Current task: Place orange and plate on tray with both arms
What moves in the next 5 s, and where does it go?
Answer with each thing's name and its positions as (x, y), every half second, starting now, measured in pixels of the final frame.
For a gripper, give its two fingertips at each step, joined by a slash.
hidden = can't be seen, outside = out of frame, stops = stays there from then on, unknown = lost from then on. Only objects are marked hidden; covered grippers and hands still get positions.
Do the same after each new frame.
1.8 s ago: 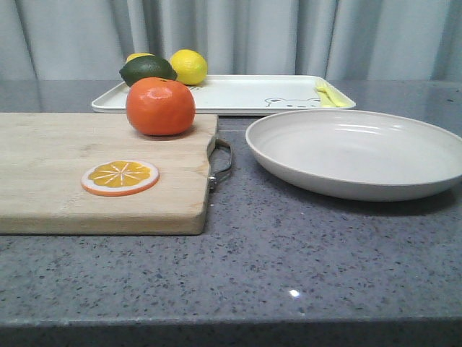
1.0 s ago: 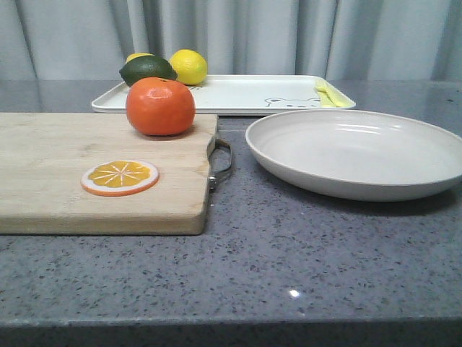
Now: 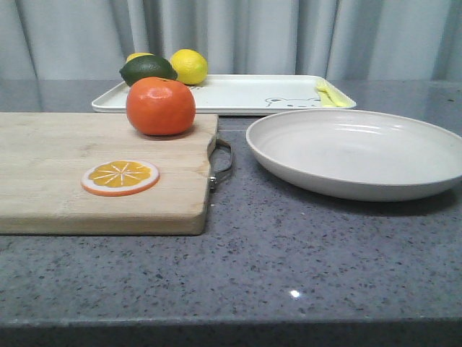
whole orange: (160, 106) (160, 106) (160, 106) (160, 106) (160, 106) (160, 106) (160, 106) (160, 106) (160, 106) (172, 97) (220, 73)
robot's left gripper: outside outside outside outside outside (102, 4)/outside (153, 55)/(198, 59) (151, 79)/(195, 86) (154, 105)/(197, 114) (159, 106)/(195, 113) (213, 69)/(253, 76)

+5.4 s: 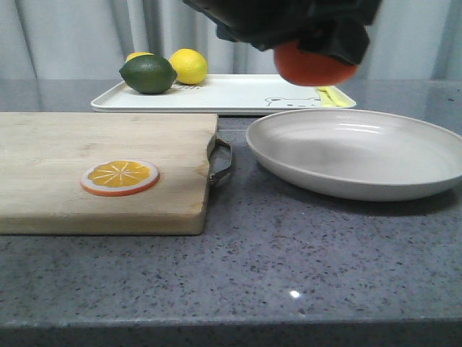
whole orange: (316, 52) (333, 87) (350, 121) (356, 132) stops
robot's left gripper: (311, 48)/(361, 54) (348, 124)/(397, 138) (349, 124)/(400, 139) (344, 124)/(409, 142) (322, 19)/(392, 25) outside outside outside stops
robot's right gripper: outside outside outside outside outside outside outside outside (457, 55)/outside (432, 115)/outside (427, 147)/outside

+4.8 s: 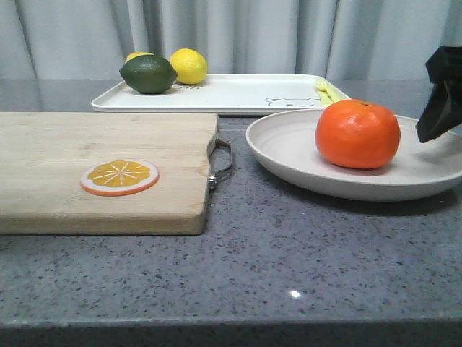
whole orange: (357, 134) (357, 134) (357, 134) (356, 134) (337, 105) (300, 6) (264, 27) (254, 74) (252, 75) (251, 75) (248, 78)
round white plate: (359, 154) (359, 154) (359, 154) (357, 155) (342, 124) (301, 24) (262, 40) (253, 85) (253, 85) (252, 85) (248, 89)
robot's right gripper: (428, 134)/outside (434, 153)/outside (435, 156)/outside (440, 153)/(446, 155) (424, 115)/(428, 117) (371, 22)/(374, 24) (318, 39)/(321, 41) (305, 90)/(307, 91) (302, 95)/(305, 97) (301, 95)/(303, 97) (296, 92)/(306, 98)

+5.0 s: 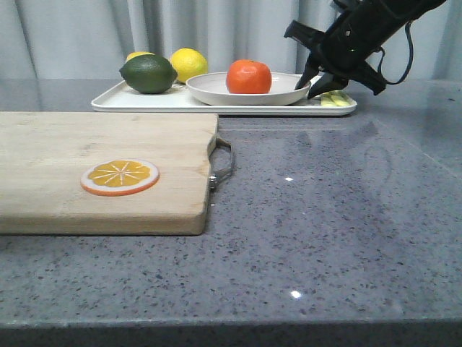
robot's right gripper: (296, 92)/(306, 98) (297, 53)/(309, 61) outside outside stops

